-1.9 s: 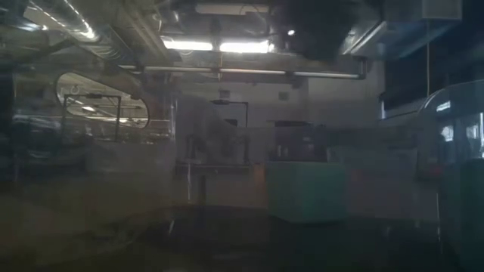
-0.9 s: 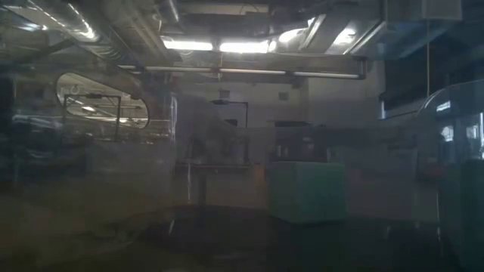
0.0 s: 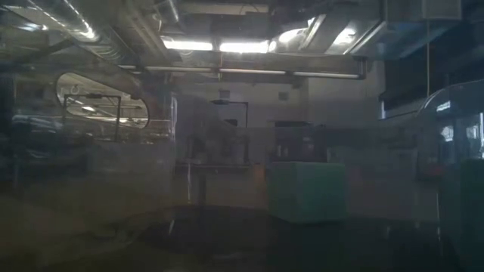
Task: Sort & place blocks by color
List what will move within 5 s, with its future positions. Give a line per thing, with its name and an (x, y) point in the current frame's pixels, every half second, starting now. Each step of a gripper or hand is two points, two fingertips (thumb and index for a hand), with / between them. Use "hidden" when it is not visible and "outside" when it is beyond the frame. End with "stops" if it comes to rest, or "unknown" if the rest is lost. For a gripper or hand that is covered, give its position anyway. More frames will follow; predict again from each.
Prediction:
robot's left gripper: outside outside outside outside outside outside outside outside (84, 79)/(92, 74) (124, 95)/(132, 93) (135, 116)/(142, 116)

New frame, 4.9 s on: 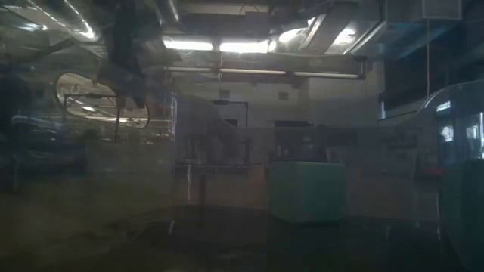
robot's left gripper: (135, 108)/(142, 107) (136, 146)/(143, 147) (132, 159)/(140, 160) (132, 148)/(144, 149) (154, 92)/(162, 89) (153, 83)/(161, 80) (153, 84)/(162, 80) (152, 85)/(162, 80) (155, 84)/(164, 79) (189, 84)/(195, 78) (231, 103)/(234, 99)
robot's right gripper: outside outside outside outside (281, 30)/(289, 37) (267, 80)/(277, 85) (260, 129)/(268, 131) (250, 152)/(260, 153) (248, 146)/(257, 148) (255, 88)/(262, 92) (284, 58)/(291, 62)

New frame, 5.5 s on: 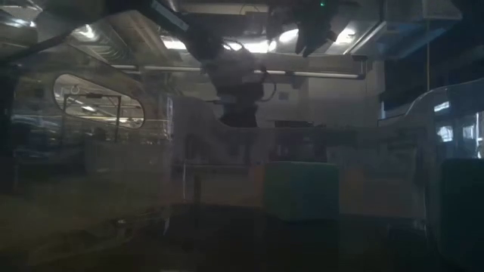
clear plastic bin: (237, 151) (239, 151) (241, 151) (242, 151) (242, 151) (242, 151) (242, 151) (242, 151) (243, 151) (246, 151) (248, 151)
robot's left gripper: (250, 138)/(255, 136) (246, 147)/(253, 147) (250, 134)/(256, 133) (256, 128)/(256, 128) (235, 118)/(235, 118) (214, 95)/(214, 95) (208, 96)/(208, 96) (209, 105)/(209, 105) (235, 142)/(235, 142) (244, 150)/(244, 150) (241, 153)/(241, 153)
robot's right gripper: (297, 50)/(304, 54) (297, 50)/(304, 54) (297, 51)/(304, 54) (297, 51)/(304, 54) (292, 61)/(293, 65) (292, 104)/(292, 104) (281, 134)/(281, 134) (293, 147)/(293, 147) stops

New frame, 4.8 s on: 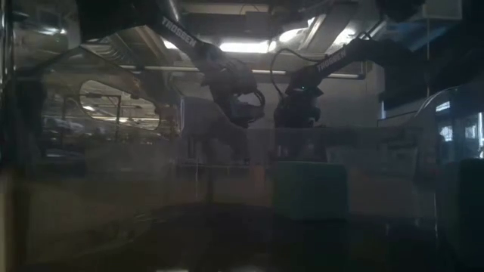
clear plastic bin: (248, 151) (248, 151) (247, 151) (238, 150) (234, 148) (233, 148) (233, 148) (232, 148) (229, 147) (225, 145) (225, 145)
green block: (310, 190) (310, 190) (310, 190) (260, 188) (238, 188) (236, 188) (235, 188) (234, 188) (221, 187) (214, 187) (213, 187)
green block: (466, 213) (466, 213) (466, 213) (425, 213) (387, 212) (385, 212) (384, 212) (383, 212) (357, 212) (339, 211) (338, 211)
robot's left gripper: (240, 153)/(240, 153) (239, 154)/(239, 154) (227, 142)/(227, 142) (218, 123)/(218, 123) (204, 104)/(204, 104) (201, 101)/(201, 101) stops
robot's right gripper: (293, 151)/(293, 151) (279, 145)/(279, 145) (272, 153)/(272, 154) (267, 155)/(264, 156) (260, 154)/(256, 154) (259, 154)/(255, 154) (285, 157)/(280, 158) (266, 154)/(261, 154) (264, 157)/(259, 156) (263, 158)/(258, 157) (280, 154)/(275, 154)

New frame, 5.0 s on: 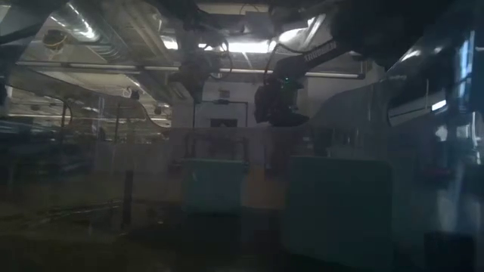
clear plastic bin: (225, 145) (222, 145) (218, 144) (212, 143) (195, 142) (178, 141) (165, 141) (164, 141) (162, 141) (159, 141) (149, 141)
green block: (213, 187) (209, 186) (205, 186) (198, 186) (182, 186) (166, 186) (153, 186) (153, 186) (152, 186) (150, 186) (141, 185)
green block: (338, 211) (330, 210) (322, 210) (311, 209) (285, 209) (260, 209) (239, 209) (239, 209) (238, 209) (236, 209) (223, 208)
human hand: outside outside outside outside outside outside (467, 54)/(425, 43) (475, 77)/(437, 67) (481, 86)/(446, 76) (482, 76)/(450, 60) (480, 79)/(433, 64)
robot's right gripper: (280, 154)/(275, 154) (286, 155)/(282, 158) (267, 155)/(262, 156) (268, 158)/(263, 158) (262, 158)/(258, 158) (257, 155)/(252, 155) (263, 145)/(258, 146) (265, 160)/(259, 160) (260, 164)/(257, 163) (263, 161)/(258, 161) (256, 158)/(252, 158)

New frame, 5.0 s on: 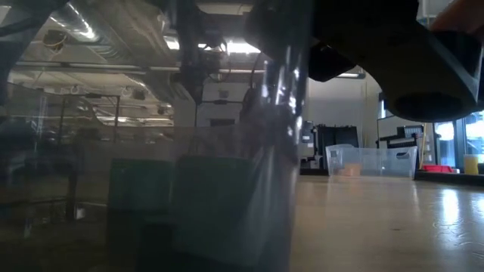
clear plastic bin: (149, 141) (146, 141) (136, 141) (125, 140) (121, 139) (116, 138) (112, 138) stops
green block: (141, 185) (139, 185) (139, 185) (130, 185) (120, 184) (104, 183) (96, 183) stops
green block: (223, 208) (216, 208) (206, 207) (190, 206) (179, 204) (162, 203) (149, 202) stops
orange block: hidden hidden hidden hidden hidden (242, 168) (240, 167) (231, 168) stops
human hand: (480, 79)/(433, 64) (479, 79)/(431, 64) (478, 84)/(429, 71) (477, 96)/(432, 85) (465, 102)/(418, 94) outside outside outside outside (387, 45)/(347, 64) (363, 60)/(327, 91)
robot's right gripper: (256, 158)/(252, 158) (255, 158)/(251, 158) (254, 158)/(250, 158) (255, 162)/(251, 161) (249, 162)/(247, 161) (242, 163)/(241, 162) (244, 163)/(244, 163) (251, 169)/(251, 169) (252, 167)/(251, 166) (236, 153)/(236, 151) (227, 152)/(227, 152)

